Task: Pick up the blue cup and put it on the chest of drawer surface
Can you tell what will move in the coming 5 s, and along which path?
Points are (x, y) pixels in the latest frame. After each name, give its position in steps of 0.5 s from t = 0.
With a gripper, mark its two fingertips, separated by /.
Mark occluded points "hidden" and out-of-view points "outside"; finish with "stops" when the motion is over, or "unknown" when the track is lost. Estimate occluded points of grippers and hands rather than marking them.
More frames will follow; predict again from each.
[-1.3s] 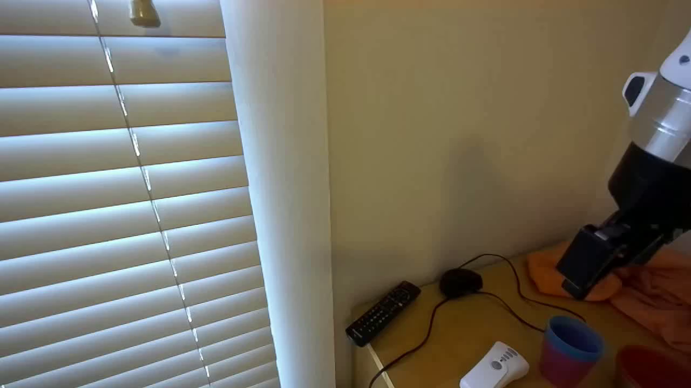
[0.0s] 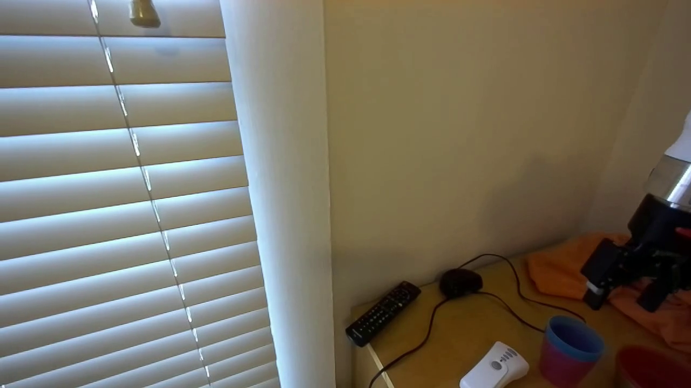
blue cup: (571, 349) (571, 349) (571, 349) (571, 349) (571, 349) (570, 344) (571, 330) (578, 308) (586, 286) (582, 273) (566, 272)
pink cup: (568, 358) (568, 358) (568, 358) (568, 358) (568, 358) (567, 354) (566, 347) stops
black robot gripper: (592, 305)/(646, 307) (582, 314)/(635, 315) (596, 337)/(641, 338) (597, 337)/(629, 338) (589, 338)/(606, 340) (585, 334)/(593, 336) (589, 320)/(595, 322) (597, 297)/(602, 299) (604, 275)/(609, 277) (601, 264)/(606, 266) (585, 265)/(590, 267)

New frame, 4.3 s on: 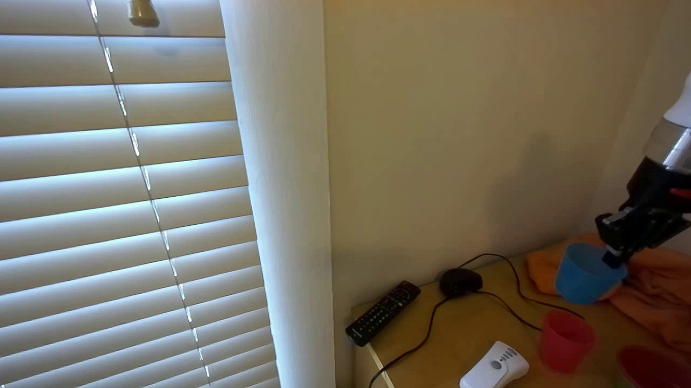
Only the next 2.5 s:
blue cup: (589, 274) (574, 273) (558, 271) (539, 276) (523, 287) (523, 290)
black robot gripper: (608, 263)/(613, 265) (592, 264)/(597, 266) (576, 265)/(581, 268) (556, 271)/(561, 273) (537, 277)/(551, 281) (532, 274)/(559, 281)

